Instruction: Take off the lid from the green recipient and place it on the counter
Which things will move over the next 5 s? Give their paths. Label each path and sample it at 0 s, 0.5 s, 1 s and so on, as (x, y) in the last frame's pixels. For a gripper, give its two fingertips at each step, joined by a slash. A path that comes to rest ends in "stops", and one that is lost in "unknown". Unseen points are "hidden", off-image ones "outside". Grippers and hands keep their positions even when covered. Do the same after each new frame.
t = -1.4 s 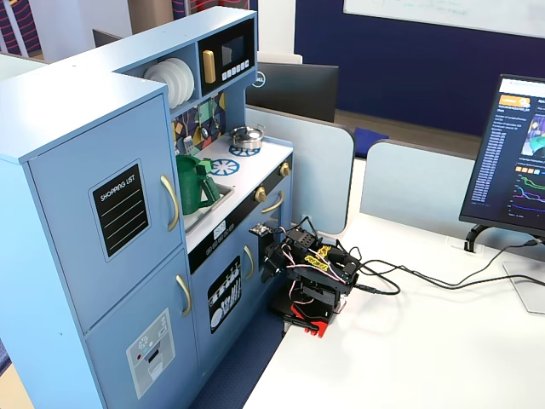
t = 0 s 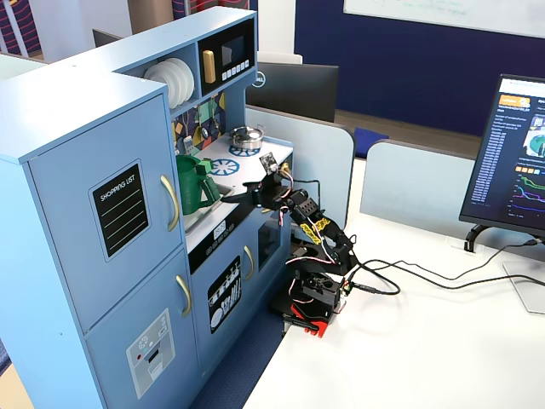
green lid: (191, 165) (191, 165) (191, 165) (191, 165) (190, 164) (188, 159) (211, 141) (229, 141) (233, 158) (233, 170) (233, 172)
black robot gripper: (221, 199)/(243, 184) (205, 184)/(227, 168) (196, 177)/(215, 161) (194, 172)/(208, 160) (196, 169)/(204, 160) (195, 164)/(203, 155) (221, 145)/(229, 136) (239, 145)/(247, 138) (241, 161)/(250, 156) (240, 172)/(250, 167) (232, 172)/(248, 166)

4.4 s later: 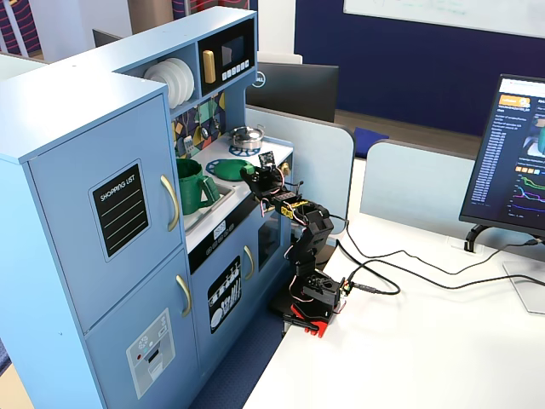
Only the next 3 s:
black robot gripper: (242, 172)/(250, 167) (233, 172)/(249, 166) (240, 170)/(256, 166) (257, 233)/(262, 226) (261, 259)/(263, 252) (263, 272)/(264, 267) (265, 282)/(265, 278)

